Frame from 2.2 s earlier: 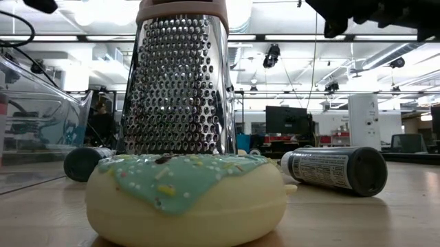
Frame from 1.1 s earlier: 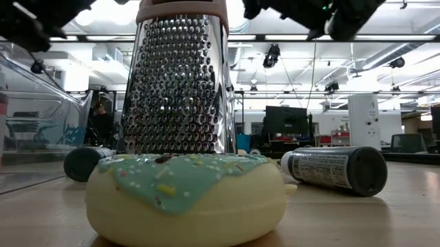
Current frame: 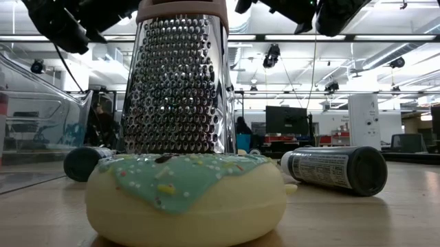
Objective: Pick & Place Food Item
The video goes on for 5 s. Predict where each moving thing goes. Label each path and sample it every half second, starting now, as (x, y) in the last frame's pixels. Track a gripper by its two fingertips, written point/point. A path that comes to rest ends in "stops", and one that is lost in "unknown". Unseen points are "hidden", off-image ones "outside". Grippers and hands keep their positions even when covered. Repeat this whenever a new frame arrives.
robot's left gripper: outside outside outside outside outside outside (184, 24)/(184, 18) (190, 47)/(191, 44) (194, 51)/(195, 48) (197, 46)/(197, 45) (197, 36)/(198, 35)
robot's right gripper: outside outside outside outside outside (207, 11)/(207, 16) (214, 24)/(213, 29) (203, 29)/(203, 33) (194, 27)/(193, 31) (194, 25)/(193, 29) outside/(194, 7)

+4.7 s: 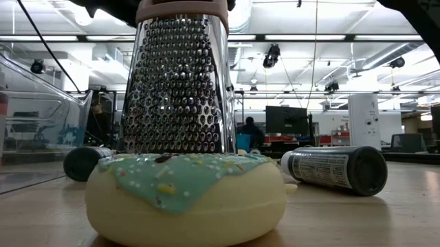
white bottle with pink cap: hidden hidden (136, 11) (97, 12) (59, 11) (45, 8) (47, 9) (47, 9) (47, 9) (45, 11) (42, 13)
robot's left gripper: (198, 44)/(198, 43) (185, 36)/(186, 34) (144, 37)/(143, 34) (111, 35)/(104, 31) (71, 28)/(57, 22) (56, 21)/(39, 14) (59, 22)/(43, 16) (59, 22)/(43, 16) (59, 22)/(43, 16) (57, 20)/(41, 12) (44, 33)/(26, 25)
robot's right gripper: (195, 20)/(194, 25) outside outside outside outside outside outside outside outside/(336, 14) (364, 14)/(340, 31) (364, 15)/(339, 31)

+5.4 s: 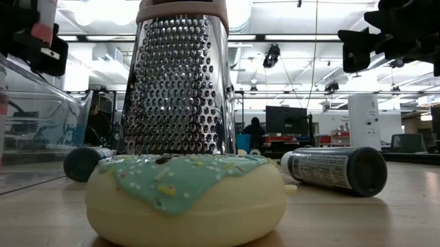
white bottle with pink cap: (43, 10) (30, 8) hidden hidden hidden hidden hidden hidden hidden (3, 111) (2, 126)
robot's left gripper: (50, 24)/(35, 16) (35, 19)/(18, 8) outside outside outside outside outside outside outside outside outside

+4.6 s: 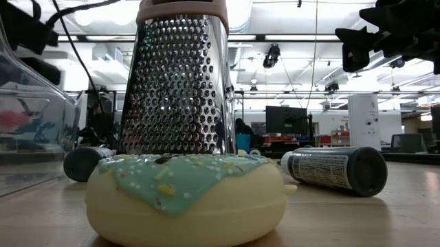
white bottle with pink cap: (4, 119) (2, 128) (6, 128) (10, 148) (16, 160) (23, 160) stops
robot's left gripper: outside outside outside outside (3, 118)/outside (63, 58)/(28, 48) outside outside outside (80, 13)/(53, 1) (108, 29)/(94, 21)
robot's right gripper: (358, 14)/(336, 32) (358, 14)/(336, 32) (358, 14)/(336, 32) (358, 14)/(336, 32) (358, 14)/(336, 32) (358, 15)/(336, 32) (359, 15)/(337, 31) (362, 13)/(338, 31) outside/(355, 20) (369, 12)/(340, 30) (334, 16)/(307, 31)

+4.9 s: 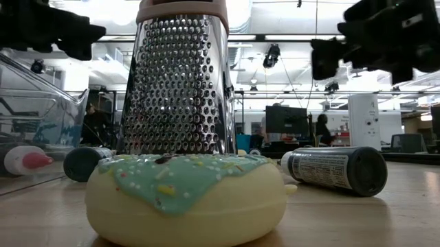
robot's left gripper: (104, 30)/(88, 21) (108, 34)/(93, 23) (113, 31)/(102, 24) (124, 49)/(117, 45) stops
robot's right gripper: (336, 27)/(311, 41) (348, 25)/(322, 38) (342, 38)/(326, 49) (335, 44)/(321, 53) (335, 43)/(321, 56) (336, 52)/(322, 67) (341, 70)/(326, 84) (330, 78)/(318, 92) (314, 108)/(303, 121) (316, 135)/(308, 143) (321, 141)/(315, 147)

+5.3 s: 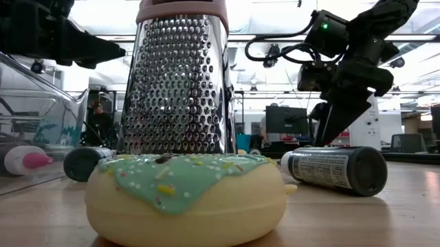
pink-frosted toy donut: hidden hidden hidden hidden hidden (326, 47) (404, 29) (432, 34) hidden hidden hidden
robot's right gripper: (324, 143)/(317, 149) (325, 147)/(319, 151) (322, 171)/(317, 172) (315, 157)/(314, 157) (292, 130)/(292, 130) (312, 42)/(312, 43) (391, 37)/(390, 37) outside outside outside outside

